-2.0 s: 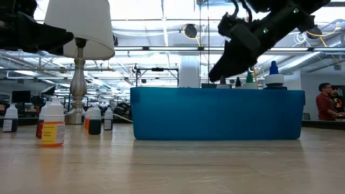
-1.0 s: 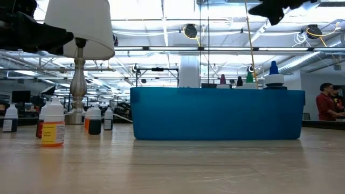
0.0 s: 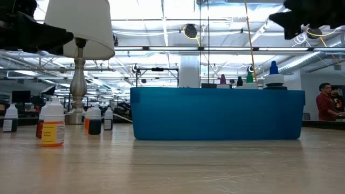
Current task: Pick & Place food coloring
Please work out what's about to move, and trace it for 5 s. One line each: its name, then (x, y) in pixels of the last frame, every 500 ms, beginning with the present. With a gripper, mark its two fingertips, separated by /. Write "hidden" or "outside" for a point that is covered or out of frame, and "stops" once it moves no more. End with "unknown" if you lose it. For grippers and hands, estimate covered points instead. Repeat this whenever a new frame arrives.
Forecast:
robot's left gripper: (75, 36)/(69, 33) (76, 36)/(69, 33) (76, 36)/(69, 33) (76, 36)/(69, 33) (76, 36)/(69, 33) (75, 19)/(69, 12) (79, 22)/(74, 16) (80, 52)/(83, 47) (95, 83)/(106, 78) (85, 106)/(94, 106) (78, 113)/(86, 115)
robot's right gripper: (279, 4)/(268, 15) (280, 15)/(269, 24) (273, 37)/(265, 44) (273, 41)/(265, 46) stops

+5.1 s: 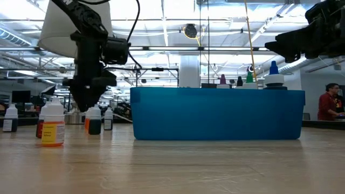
small dark food coloring bottle: hidden hidden hidden hidden hidden (109, 89) (134, 68) (158, 81) hidden hidden hidden
robot's left gripper: (82, 115)/(90, 116) (88, 116)/(95, 117) (87, 118)/(94, 119) (85, 122)/(92, 123) (86, 122)/(91, 123) (94, 114)/(96, 114) (143, 47)/(145, 44) (160, 83)/(161, 83) (159, 113)/(160, 114) (162, 121)/(164, 123) (142, 74)/(146, 73)

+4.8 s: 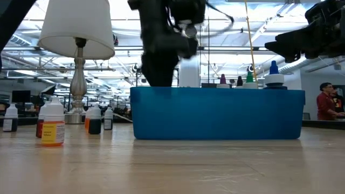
orange food coloring bottle: (89, 119) (89, 119) (89, 119) (89, 119) (89, 119) (89, 119) (89, 119) (89, 119) (89, 119) (96, 103) (132, 82)
robot's left gripper: (162, 99)/(166, 98) (113, 69)/(118, 70) (87, 105)/(100, 106) (86, 110)/(99, 111) (80, 120)/(93, 121) (82, 121)/(94, 123) (83, 121)/(95, 123) (83, 121)/(95, 123) (86, 122)/(92, 123) (94, 116)/(97, 116) (131, 68)/(134, 67)

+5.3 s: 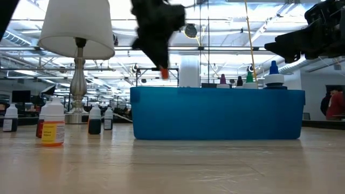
robot's left gripper: (167, 73)/(170, 72) (186, 115)/(188, 115) (182, 120)/(188, 120) (164, 80)/(168, 79) (108, 82)/(112, 84) (86, 105)/(90, 109) (92, 118)/(97, 122) (89, 122)/(94, 126) (90, 121)/(94, 126) (91, 123)/(93, 124) (90, 119)/(91, 121)

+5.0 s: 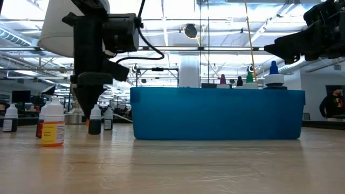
yellow food coloring bottle: (91, 116) (100, 83) (146, 71) hidden hidden hidden hidden hidden hidden hidden hidden
robot's left gripper: (90, 119)/(91, 121) (101, 86)/(102, 86) (149, 77)/(151, 75) (153, 102)/(153, 101) (121, 80)/(122, 80) (107, 115)/(116, 116) (105, 121)/(114, 122) (110, 121)/(115, 122) (106, 122)/(111, 122) (113, 121)/(114, 121) (110, 122)/(112, 122)

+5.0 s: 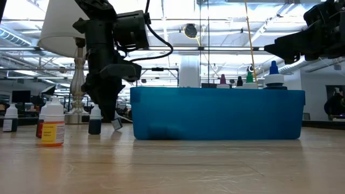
dark food coloring bottle with white label: (115, 120) (111, 113) (142, 50) hidden hidden hidden hidden hidden hidden hidden hidden
robot's left gripper: (110, 122)/(112, 122) (106, 114)/(107, 114) (138, 53)/(140, 51) (169, 73)/(169, 72) (150, 21)/(151, 20) (73, 73)/(84, 70) (51, 111)/(64, 111) (47, 118)/(60, 119) (47, 119)/(60, 119) (48, 119)/(57, 119) (49, 119)/(56, 119)

